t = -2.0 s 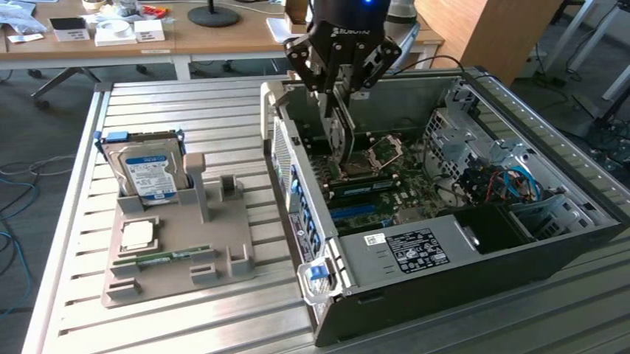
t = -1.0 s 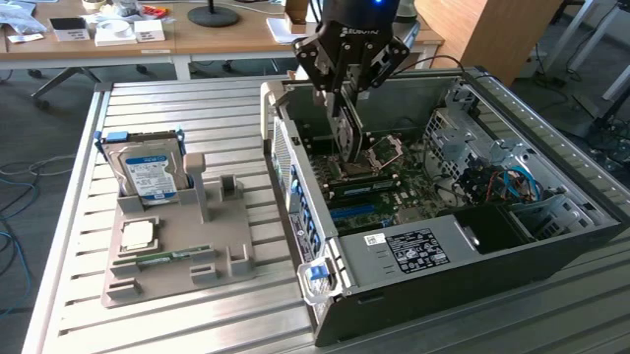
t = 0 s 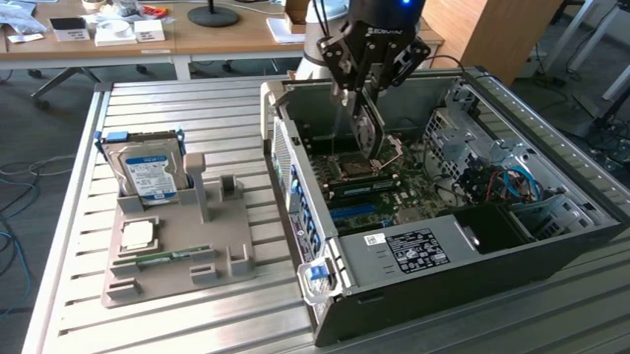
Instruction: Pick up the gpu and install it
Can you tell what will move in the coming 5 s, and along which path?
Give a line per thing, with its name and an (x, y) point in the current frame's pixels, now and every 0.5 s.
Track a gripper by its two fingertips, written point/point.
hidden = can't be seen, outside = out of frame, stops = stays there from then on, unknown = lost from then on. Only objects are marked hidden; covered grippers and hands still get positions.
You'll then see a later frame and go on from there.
graphics card: (364, 115) (372, 115) (377, 115) (381, 115) (388, 114) (394, 113) (394, 113) (396, 113) (399, 112) (401, 112) (404, 112)
gripper: (366, 110)/(354, 111) (376, 109)/(364, 110) (376, 109)/(364, 110) (381, 108)/(369, 109) (389, 108)/(378, 109) (394, 107)/(383, 108) (394, 107)/(383, 108) (396, 107)/(384, 108) stops

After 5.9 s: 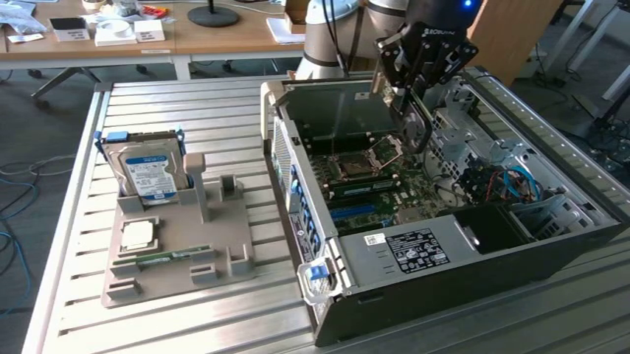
graphics card: (408, 111) (412, 110) (415, 109) (415, 109) (415, 109) (415, 109) (418, 109) (422, 108) (429, 107) (437, 106) (445, 105)
gripper: (411, 106)/(399, 107) (415, 106)/(404, 106) (418, 105)/(407, 106) (419, 105)/(408, 106) (419, 105)/(408, 106) (419, 105)/(408, 106) (420, 105)/(409, 106) (426, 104)/(415, 105) (433, 103)/(422, 104) (441, 102)/(431, 103) (449, 101)/(439, 102)

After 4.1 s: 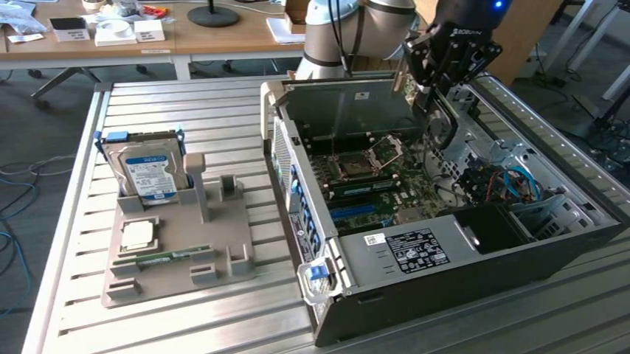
graphics card: (430, 107) (439, 106) (447, 104) (454, 103) (457, 103) (458, 102) stops
gripper: (434, 103)/(424, 104) (443, 102)/(432, 103) (450, 101)/(440, 101) (457, 100)/(447, 101) (462, 99)/(452, 100) (462, 99)/(452, 100) stops

